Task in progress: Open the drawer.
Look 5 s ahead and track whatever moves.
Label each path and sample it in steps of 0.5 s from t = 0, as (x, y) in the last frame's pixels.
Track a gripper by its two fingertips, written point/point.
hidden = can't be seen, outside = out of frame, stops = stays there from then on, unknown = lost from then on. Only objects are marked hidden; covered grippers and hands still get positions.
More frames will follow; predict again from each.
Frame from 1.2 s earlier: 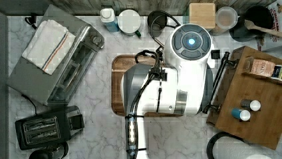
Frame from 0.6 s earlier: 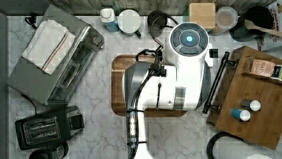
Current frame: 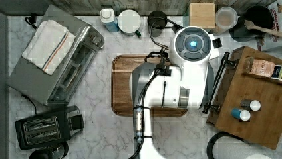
gripper: (190, 67)/(170, 57) (213, 70)/(192, 59) (236, 81)/(218, 68) (240, 84)/(221, 72) (234, 79)/(214, 69) (226, 79)/(208, 71) (221, 83)/(203, 76) (222, 78)/(204, 71) (221, 79)/(203, 72) (220, 81)/(203, 73) (221, 83)/(204, 75)

